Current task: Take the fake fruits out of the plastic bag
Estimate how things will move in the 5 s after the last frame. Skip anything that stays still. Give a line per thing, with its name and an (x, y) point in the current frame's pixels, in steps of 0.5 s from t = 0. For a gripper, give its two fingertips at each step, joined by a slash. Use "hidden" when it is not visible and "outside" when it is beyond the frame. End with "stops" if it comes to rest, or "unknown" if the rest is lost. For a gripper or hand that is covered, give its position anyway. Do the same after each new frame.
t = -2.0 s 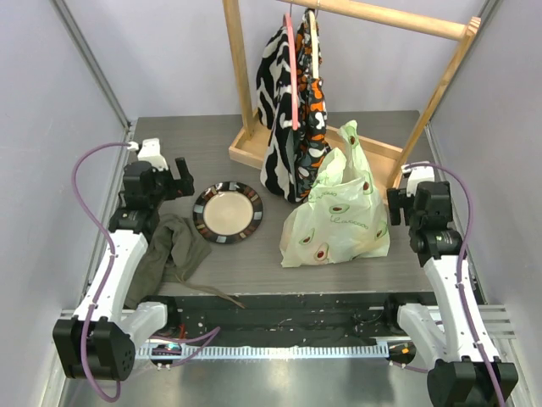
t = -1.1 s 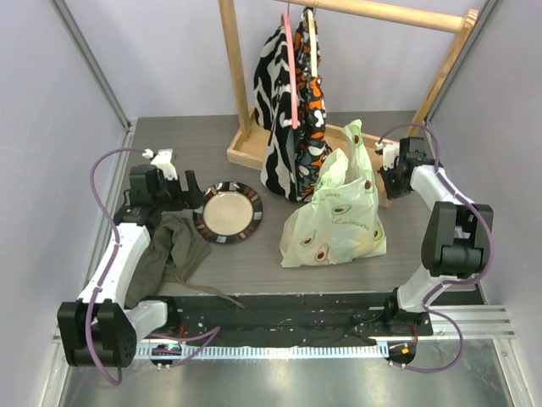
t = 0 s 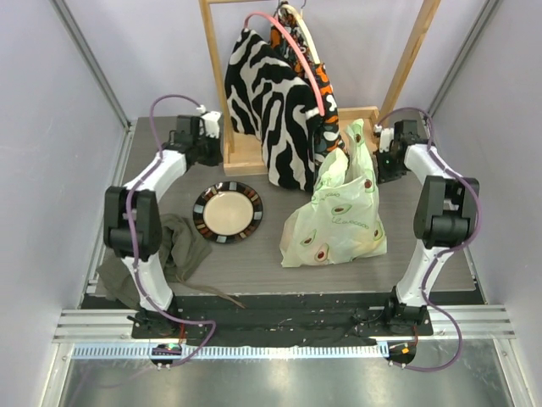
zebra-print garment on pink hanger: (274, 107) (274, 102) (272, 100) (272, 100) (272, 100) (272, 100) (272, 100) (272, 100) (272, 97) (272, 93) (272, 92)
orange camouflage garment on cream hanger: (308, 103) (312, 100) (314, 98) (314, 98) (314, 98) (314, 98) (314, 98) (316, 95) (318, 91) stops
green avocado-print plastic bag: (335, 207) (335, 207) (335, 207) (335, 207) (335, 207) (335, 207) (349, 192) (372, 145) (360, 186) (356, 184) (346, 189)
bunch of red-yellow fake lychees: hidden hidden hidden hidden hidden hidden hidden hidden (363, 174) (359, 170) (343, 175)
yellow fake fruit: hidden hidden hidden hidden hidden hidden (368, 224) hidden (374, 204) (375, 200) hidden
robot's left gripper: (221, 159)/(221, 160) (230, 151)/(231, 151) (212, 151)/(233, 157) (282, 115)/(305, 125) (321, 154)/(345, 166) (320, 142)/(342, 158) (343, 158)/(343, 158) (354, 102)/(355, 103) (313, 197)/(313, 198) (308, 182)/(309, 183) (297, 171)/(298, 171)
robot's right gripper: (380, 182)/(380, 182) (383, 167)/(383, 166) (377, 163)/(395, 159) (354, 140)/(377, 135) (352, 148)/(376, 144) (358, 149)/(383, 146) (382, 138)/(382, 138) (429, 110)/(429, 110) (407, 204)/(438, 199) (376, 162)/(388, 156) (357, 225)/(362, 221)

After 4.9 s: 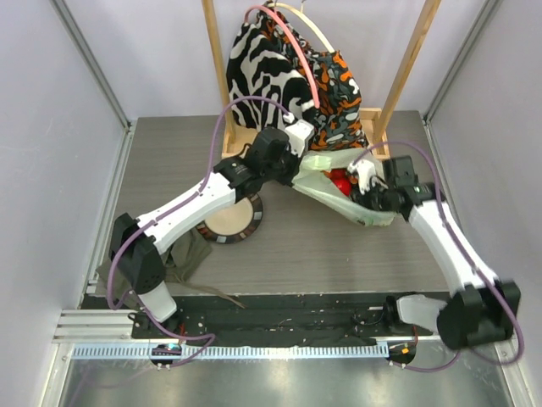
green avocado-print plastic bag: (347, 187) (341, 206) (338, 203) (345, 205) (345, 210) (344, 213) (347, 211) (341, 210) stops
red fake apple: (341, 186) (336, 200) (334, 192) (339, 201) (341, 205) (344, 207) (342, 206) (341, 205) (341, 204) (340, 203) (351, 202)
bunch of red-yellow fake lychees: (343, 175) hidden hidden (344, 187) hidden hidden hidden hidden hidden hidden hidden
robot's left gripper: (298, 170)/(298, 170) (278, 201)/(281, 202) (273, 154)/(285, 164) (327, 197)/(327, 197) (332, 240)/(333, 240) (312, 258)/(312, 259) (311, 219)/(314, 221) (289, 212)/(303, 224) (276, 197)/(294, 210) (269, 198)/(286, 210) (264, 194)/(281, 206)
robot's right gripper: (354, 219)/(359, 215) (353, 216)/(361, 210) (341, 222)/(352, 212) (351, 202)/(364, 195) (371, 207)/(384, 201) (371, 209)/(383, 202) (354, 235)/(363, 226) (352, 219)/(367, 207) (333, 203)/(352, 197) (326, 198)/(344, 194) (345, 198)/(360, 194)

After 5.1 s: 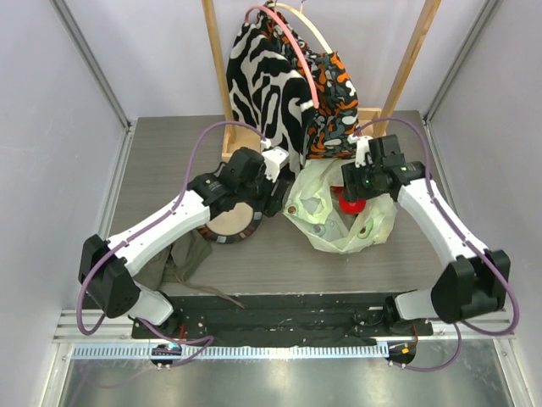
green avocado-print plastic bag: (340, 206) (340, 207) (338, 207) (338, 207) (340, 207) (340, 207) (340, 207) (340, 207) (343, 206) (342, 208) (349, 214)
red fake apple: (352, 202) (318, 178) (237, 187) (234, 190) (235, 207) (232, 215) (238, 215) stops
robot's left gripper: (264, 194)/(281, 206) (221, 161)/(242, 168) (142, 159)/(168, 154) (137, 177)/(161, 170) (140, 181)/(163, 174) (146, 188)/(167, 182) (157, 185)/(177, 180) (179, 177)/(197, 173) (197, 177)/(215, 177) (227, 177)/(247, 182) (288, 193)/(308, 198)
robot's right gripper: (346, 197)/(361, 192) (316, 179)/(329, 165) (237, 187)/(245, 174) (227, 187)/(239, 178) (230, 206)/(242, 197) (239, 232)/(258, 213) (278, 177)/(298, 157) (352, 222)/(358, 212) (387, 245)/(390, 231) (350, 210)/(354, 197) (351, 209)/(360, 198)

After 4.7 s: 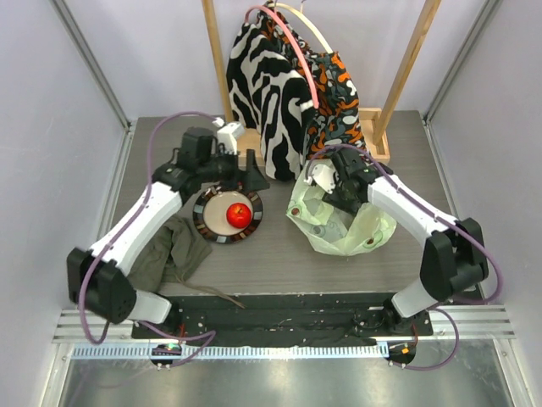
green avocado-print plastic bag: (341, 208) (352, 217) (363, 227) (362, 222) (359, 211) (354, 209) (350, 210) (347, 209) (344, 209) (347, 208) (351, 207)
bunch of red-yellow fake lychees: hidden hidden (367, 222) (364, 212) (362, 198) hidden hidden (356, 201) (348, 199) hidden hidden
yellow fake fruit: hidden hidden (403, 264) (397, 256) (387, 245) (380, 243) (382, 245) (383, 244) (381, 241) hidden hidden
robot's left gripper: (249, 180)/(269, 184) (308, 208)/(314, 210) (296, 215)/(297, 216) (302, 203)/(302, 203) (313, 154)/(313, 154) (286, 212)/(290, 215) (286, 206)/(295, 211) (288, 201)/(296, 206) (288, 200)/(298, 206) (295, 178)/(305, 183) (292, 168)/(299, 171)
robot's right gripper: (349, 210)/(355, 197) (349, 211)/(359, 201) (399, 242)/(408, 232) (396, 229)/(406, 218) (403, 160)/(418, 151) (398, 245)/(407, 231) (362, 216)/(371, 202) (348, 200)/(361, 185) (341, 191)/(348, 183) (354, 202)/(362, 192) (382, 216)/(389, 205)

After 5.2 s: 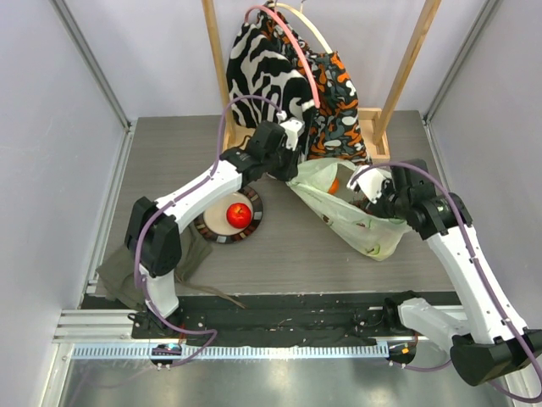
bunch of red-yellow fake lychees: hidden (357, 130) (296, 159) (258, 178) (246, 188) (227, 195) stops
robot's left gripper: (291, 170)/(297, 173) (280, 163)/(301, 177) (182, 131)/(212, 136) (138, 148)/(168, 143) (144, 164)/(171, 158) (145, 165)/(172, 158) (151, 161)/(176, 154) (214, 152)/(237, 158) (318, 188)/(327, 212) (317, 181)/(332, 205) (299, 182)/(299, 182)
robot's right gripper: (384, 213)/(392, 202) (372, 133)/(385, 123) (319, 144)/(327, 130) (251, 168)/(256, 156) (244, 180)/(248, 169) (225, 191)/(229, 181) (225, 191)/(235, 173) (319, 149)/(337, 134) (362, 202)/(378, 192) (373, 225)/(390, 215) (373, 233)/(386, 224)

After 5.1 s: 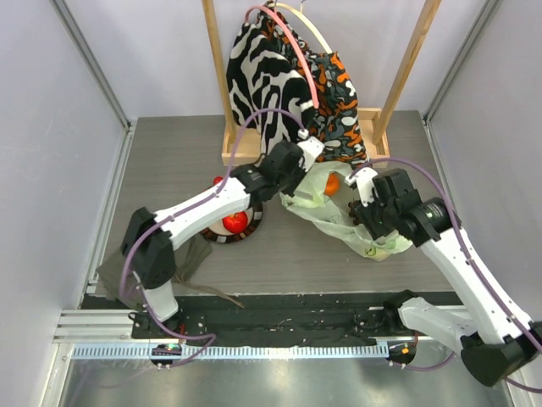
green avocado-print plastic bag: (348, 210) (346, 211) (345, 212) (343, 213) (335, 217) (335, 215) (329, 209) (328, 205) (328, 203) (322, 206) (321, 206)
fake orange: (329, 184) hidden hidden hidden hidden (322, 193) (312, 186) (310, 183) (321, 188) (312, 177) (284, 178)
dark purple fake grapes: (357, 212) hidden hidden hidden (354, 211) (361, 206) (343, 197) (338, 196) hidden hidden hidden
yellow fake fruit: hidden hidden (384, 246) (383, 246) (382, 246) (381, 245) (368, 234) (364, 229) stops
robot's left gripper: (295, 180)/(296, 181) (298, 188)/(298, 189) (285, 196)/(307, 207) (287, 204)/(288, 204) (279, 208)/(279, 208) (279, 203)/(283, 205) (280, 202)/(284, 204) (280, 203)/(284, 205) (280, 201)/(284, 203) (261, 157)/(281, 160) (275, 168)/(288, 162)
robot's right gripper: (367, 228)/(377, 220) (333, 216)/(338, 212) (337, 221)/(345, 215) (346, 221)/(355, 216) (334, 206)/(343, 201) (314, 198)/(330, 189) (301, 190)/(320, 182) (301, 184)/(316, 177) (323, 197)/(339, 187) (318, 188)/(332, 175) (288, 190)/(298, 171)

